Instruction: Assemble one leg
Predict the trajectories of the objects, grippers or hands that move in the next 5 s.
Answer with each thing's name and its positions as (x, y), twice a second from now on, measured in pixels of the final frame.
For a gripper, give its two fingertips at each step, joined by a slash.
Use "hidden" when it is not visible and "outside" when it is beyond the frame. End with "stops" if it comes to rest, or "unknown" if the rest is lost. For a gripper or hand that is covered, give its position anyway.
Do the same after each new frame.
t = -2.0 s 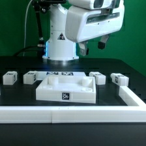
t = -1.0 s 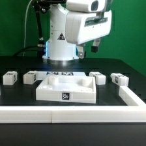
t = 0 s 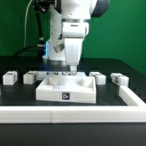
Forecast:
white square tabletop: (67, 89) (67, 89) (67, 89) (65, 89) (71, 91) (77, 93) (92, 97) (97, 98) stops
gripper: (75, 73)/(76, 68) (71, 84)/(73, 78) (72, 82)/(72, 80) (72, 81)/(72, 81) (72, 82)/(72, 82) (74, 84)/(74, 84) (85, 88)/(85, 87) (91, 90)/(90, 88) (93, 93)/(88, 86) (93, 89)/(89, 83) (97, 71)/(96, 68)

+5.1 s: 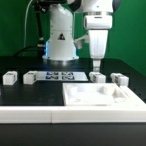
white table leg with tags: (120, 79) (120, 79) (120, 79) (120, 79) (120, 79) (120, 79) (120, 79) (120, 79) (120, 78) (117, 65) (112, 51)
gripper: (96, 71)/(96, 68) (98, 71)/(107, 69) (112, 73)/(127, 70) (111, 73)/(128, 70) (115, 73)/(131, 71) (115, 76)/(131, 73) (114, 81)/(129, 78) (115, 82)/(128, 79) (118, 81)/(125, 80) (116, 64)/(124, 62) (110, 52)/(118, 51)

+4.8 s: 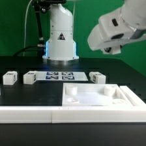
white table leg with tags: (111, 49) (112, 54) (114, 54) (113, 58) (117, 62) (121, 65) (121, 71) (121, 76) (121, 81) (122, 86) (124, 87)
gripper: (109, 50)/(116, 48) (109, 54)/(117, 52) (110, 52)/(119, 50) (110, 54)/(119, 53) (111, 57)/(121, 56) (116, 60)/(126, 59) (115, 66)/(126, 64) (116, 71)/(128, 70) (115, 76)/(126, 75) (116, 81)/(127, 80) (117, 82)/(131, 80)

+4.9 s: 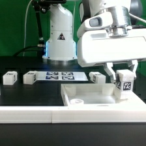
gripper: (118, 81)/(129, 80) (112, 82)/(136, 79) (112, 74)/(136, 72) (113, 76)/(137, 72) (111, 76)/(136, 71) (117, 76)/(133, 72) (120, 75)/(131, 73) (120, 74)/(133, 74) (121, 74)/(132, 75) (122, 73)/(132, 75) (115, 74)/(142, 76)

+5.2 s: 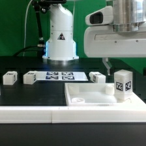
white table leg with tags: (123, 86) (123, 86) (124, 86) (124, 86) (124, 87) (124, 87) (126, 88) stops
gripper: (114, 75)/(143, 76) (114, 78)/(141, 74) (117, 80)/(139, 74) (123, 78)/(133, 76) (119, 78)/(132, 77) (118, 78)/(130, 79) (120, 78)/(129, 80) (116, 77)/(134, 80) (114, 78)/(142, 79) (118, 79)/(145, 77) (117, 80)/(140, 77)

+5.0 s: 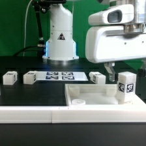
gripper: (117, 80)/(140, 77) (123, 79)/(134, 78) (121, 79)/(134, 78) (120, 79)/(133, 80) (122, 78)/(131, 80) (122, 78)/(129, 81) (116, 78)/(138, 81) (113, 79)/(142, 80) (113, 80)/(140, 79) (113, 81)/(137, 80) (119, 80)/(132, 81)

